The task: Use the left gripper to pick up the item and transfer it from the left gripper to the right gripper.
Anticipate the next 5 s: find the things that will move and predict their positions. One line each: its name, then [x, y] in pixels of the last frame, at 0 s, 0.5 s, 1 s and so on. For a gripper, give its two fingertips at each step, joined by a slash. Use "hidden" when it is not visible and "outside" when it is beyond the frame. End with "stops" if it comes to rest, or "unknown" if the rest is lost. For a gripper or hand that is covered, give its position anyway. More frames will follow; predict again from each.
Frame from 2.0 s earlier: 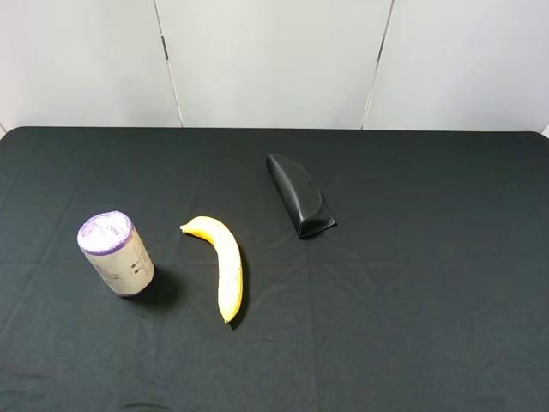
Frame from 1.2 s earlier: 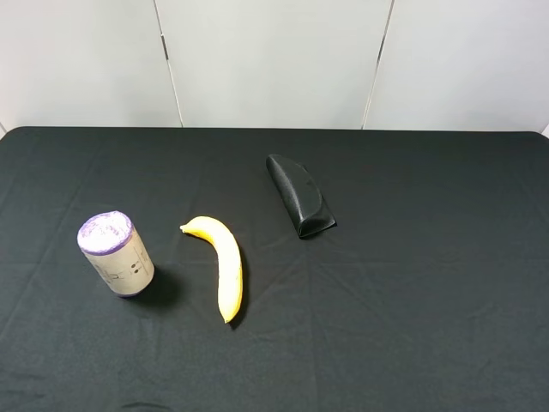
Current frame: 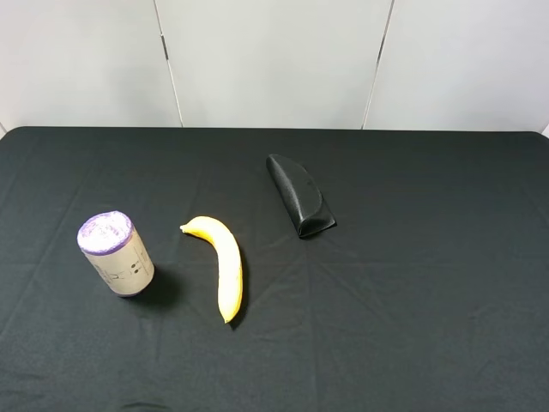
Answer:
purple bag roll with beige label: [116, 255] [116, 255] [116, 255] [116, 255] [116, 255] [116, 255] [116, 255] [116, 255] [119, 239] [126, 203] [156, 182]
left gripper: outside outside [15, 262]/[0, 257] [69, 260]/[5, 255] [113, 265]/[28, 256] [132, 267]/[57, 254] [136, 262]/[75, 249] [140, 257]/[89, 245] [143, 241]/[92, 231] [151, 204]/[99, 197] [180, 179]/[128, 177]

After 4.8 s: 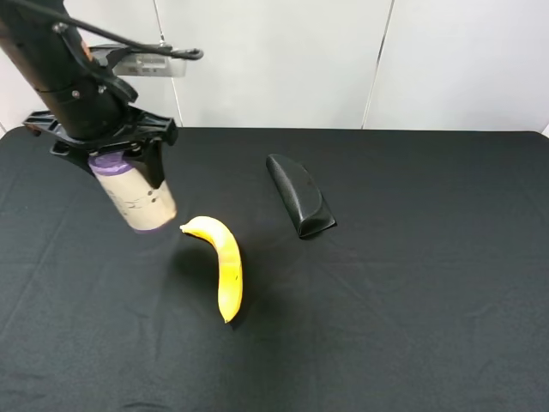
purple bag roll with beige label: [133, 185] [191, 179] [239, 161] [271, 158] [280, 164] [281, 165] [281, 165] [282, 167] [284, 165] [287, 160] [289, 160]
left gripper: [158, 185]/[106, 179] [213, 170]/[162, 175] [256, 141]/[209, 159] [284, 132]/[238, 158] [292, 136]/[245, 167] [293, 137]/[245, 167] [293, 138]/[245, 167] [294, 140]/[246, 169] [297, 137]/[248, 169] [301, 130]/[253, 166] [303, 133]/[254, 167]
right gripper: outside outside outside outside outside [462, 199]/[519, 124] [364, 200]/[410, 115] [298, 207]/[337, 125] [264, 213]/[300, 136] [257, 214]/[293, 136] [272, 196]/[296, 144]

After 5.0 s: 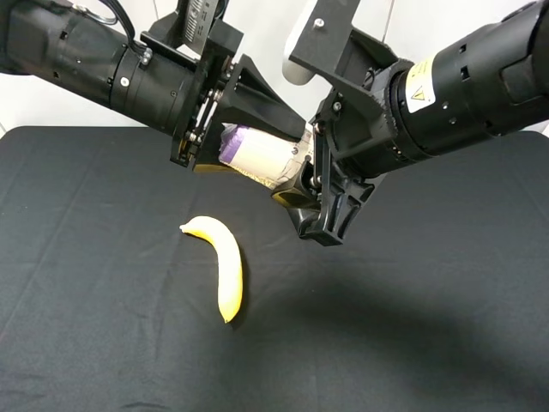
left gripper: [303, 133]/[254, 167] [306, 126]/[255, 171] [314, 119]/[259, 181] [258, 93]/[216, 165] [178, 50]/[154, 129] outside outside outside outside outside outside

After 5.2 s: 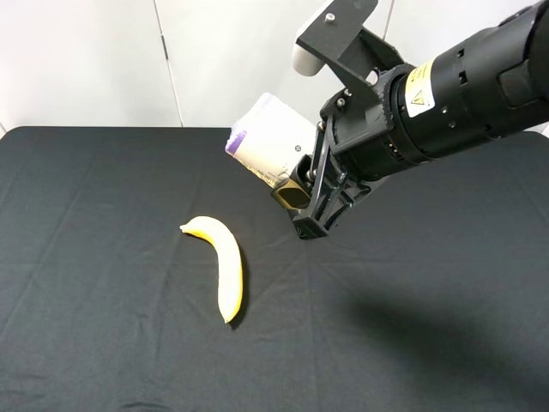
purple bag roll with beige label: [290, 156] [290, 155] [293, 155] [317, 158] [406, 163] [419, 194] [399, 217] [396, 221] stops
right gripper: [272, 193]/[301, 143] [271, 192]/[301, 143] [274, 190]/[306, 142] [296, 187]/[332, 144] [381, 188]/[420, 156] [399, 215]/[435, 191] [384, 241]/[418, 215] [373, 241]/[422, 213] [369, 232]/[424, 204] [400, 184]/[462, 158] outside

